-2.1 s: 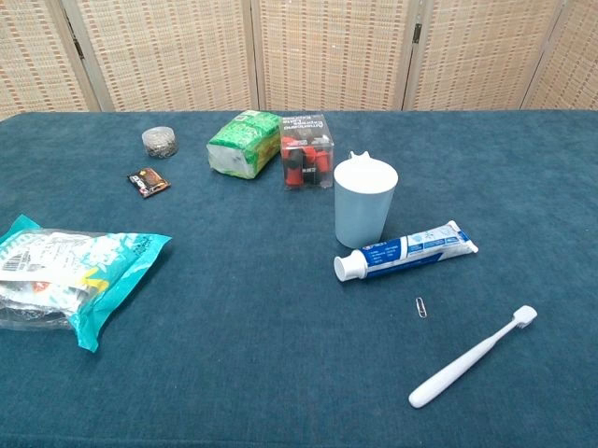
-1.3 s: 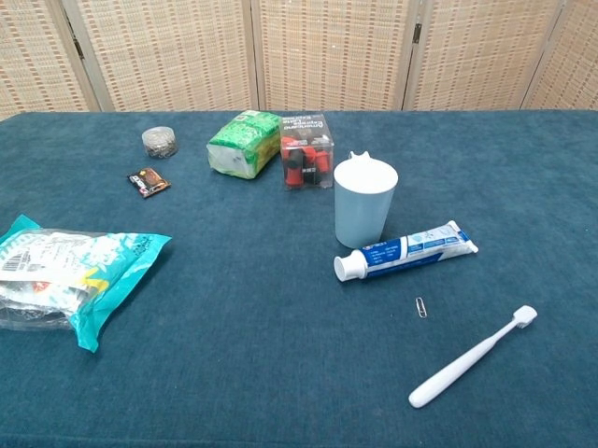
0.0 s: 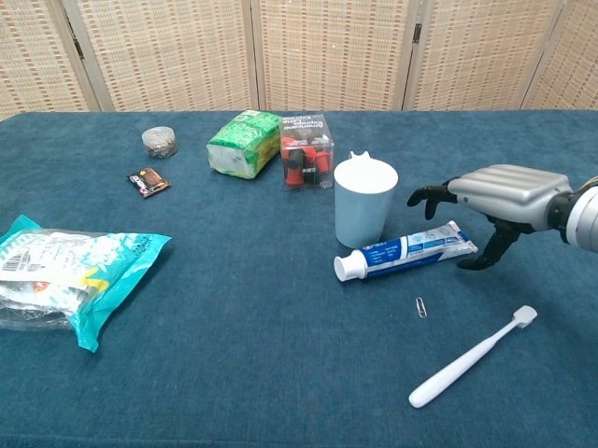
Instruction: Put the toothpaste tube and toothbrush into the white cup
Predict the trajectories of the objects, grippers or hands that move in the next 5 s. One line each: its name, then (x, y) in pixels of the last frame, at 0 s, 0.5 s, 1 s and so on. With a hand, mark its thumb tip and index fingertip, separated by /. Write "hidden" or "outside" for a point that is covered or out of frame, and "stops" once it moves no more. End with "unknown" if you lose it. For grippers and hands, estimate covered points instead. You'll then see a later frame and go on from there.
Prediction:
blue and white toothpaste tube: (407, 252) (409, 249) (411, 244) (484, 196) (488, 186) (473, 192) (510, 269) (518, 319) (518, 319) (517, 319) (512, 305)
white toothbrush: (471, 358) (471, 358) (471, 358) (471, 358) (471, 358) (471, 358) (474, 362) (488, 373) stops
five-fingered robot hand: (459, 265)/(408, 204) (446, 259)/(412, 220) (445, 247)/(424, 222) (514, 189)/(492, 172) (514, 173)/(490, 162) (475, 200)/(409, 158) (464, 216)/(381, 148) (518, 238)/(426, 176) (580, 298)/(473, 255) (539, 306)/(454, 279) (515, 294)/(475, 277)

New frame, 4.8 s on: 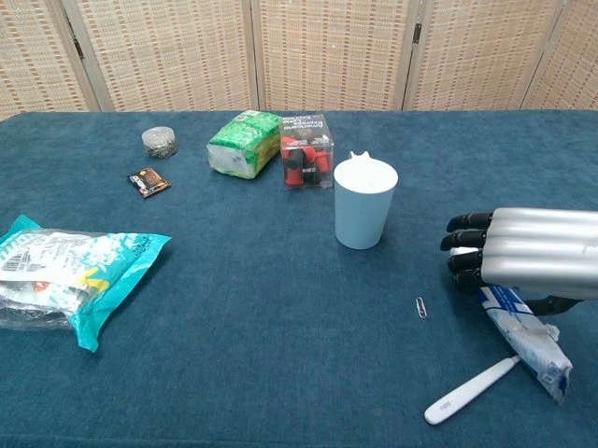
blue and white toothpaste tube: (514, 319) (508, 285) (505, 232) (468, 254) (474, 259) (474, 260) (472, 247) (486, 174) (448, 84) (392, 88) (365, 132)
five-fingered robot hand: (514, 305)/(466, 288) (518, 278)/(488, 260) (513, 241)/(494, 218) (507, 265)/(434, 193) (491, 275)/(433, 231) (474, 280)/(443, 253) (465, 261)/(447, 237) (486, 189)/(469, 159) (451, 86)/(440, 49) (395, 74)/(391, 34) (365, 117)/(371, 71)

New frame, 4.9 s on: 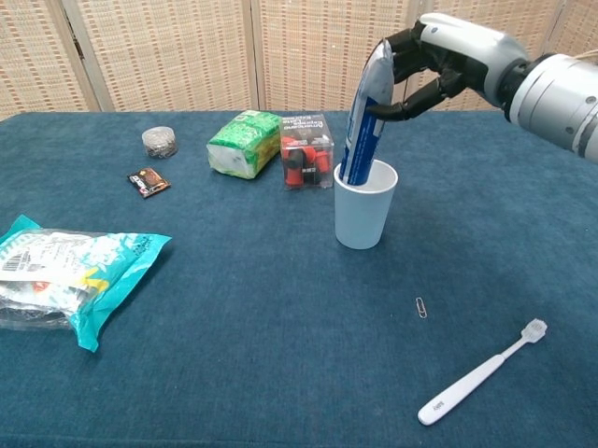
blue and white toothpaste tube: (366, 126) (359, 157) (359, 163) (357, 166) stops
five-fingered robot hand: (366, 110)/(374, 63) (361, 146)/(360, 103) (363, 150)/(350, 101) (384, 117)/(369, 69) (455, 105)/(436, 70) (501, 203)/(486, 183) (507, 330)/(477, 299) (520, 376)/(486, 347) (511, 373)/(483, 351) (498, 369)/(478, 356) (494, 358)/(482, 352)

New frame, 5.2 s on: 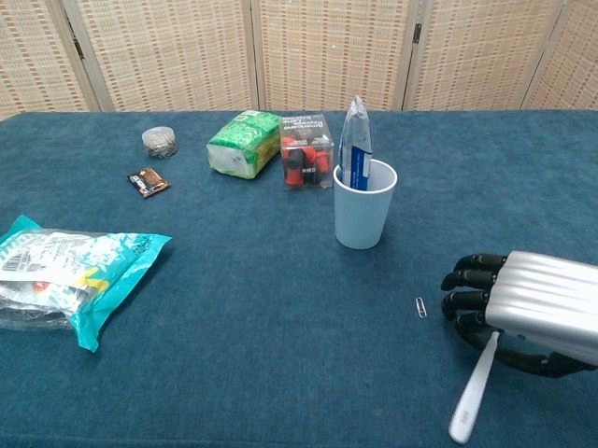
white toothbrush: (483, 368) (494, 261) (498, 279) (496, 277) (496, 277) (499, 279) (505, 284) (505, 284) (498, 276) (485, 273) (485, 273)
five-fingered robot hand: (493, 354)/(485, 349) (505, 256)/(496, 250) (508, 238)/(446, 185) (495, 268)/(457, 273) (494, 286)/(462, 296) (511, 288)/(482, 301) (561, 288)/(534, 303) (596, 275)/(567, 259) (572, 267)/(517, 254) (512, 266)/(460, 251) (596, 245)/(539, 227)

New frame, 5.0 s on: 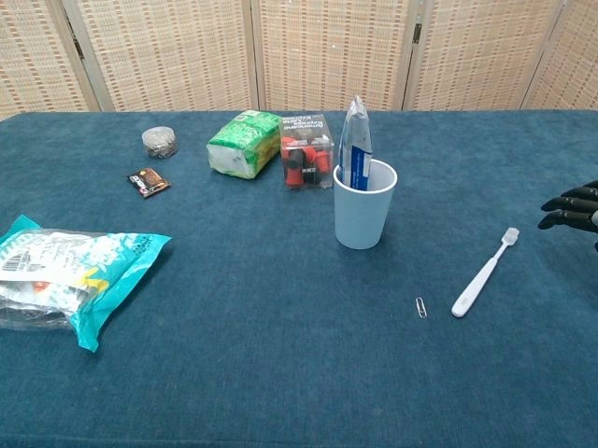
white toothbrush: (485, 273) (485, 273) (483, 273) (480, 269) (479, 270) (477, 272) (467, 282) stops
five-fingered robot hand: (596, 245)/(539, 227) (565, 251)/(512, 236) (516, 255)/(468, 241) (480, 263)/(433, 248) (509, 268)/(455, 253) (506, 277)/(453, 258) (503, 294)/(449, 258) (489, 298)/(455, 262) (473, 294)/(456, 275) (468, 294)/(455, 281) (466, 290)/(458, 282)

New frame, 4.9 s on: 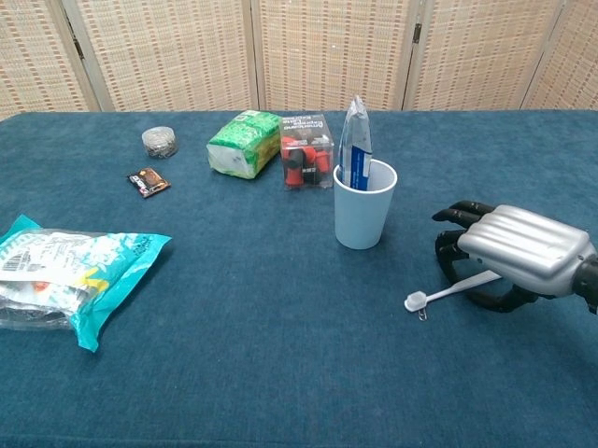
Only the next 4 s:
white toothbrush: (464, 285) (466, 281) (477, 206) (437, 119) (402, 104) (384, 121) (387, 143) (389, 171) (390, 176)
five-fingered robot hand: (465, 291)/(457, 283) (467, 287)/(461, 279) (480, 213)/(471, 205) (441, 132)/(434, 121) (402, 116)/(397, 106) (384, 124)/(383, 110) (392, 127)/(387, 104) (411, 118)/(394, 88) (536, 110)/(502, 93)

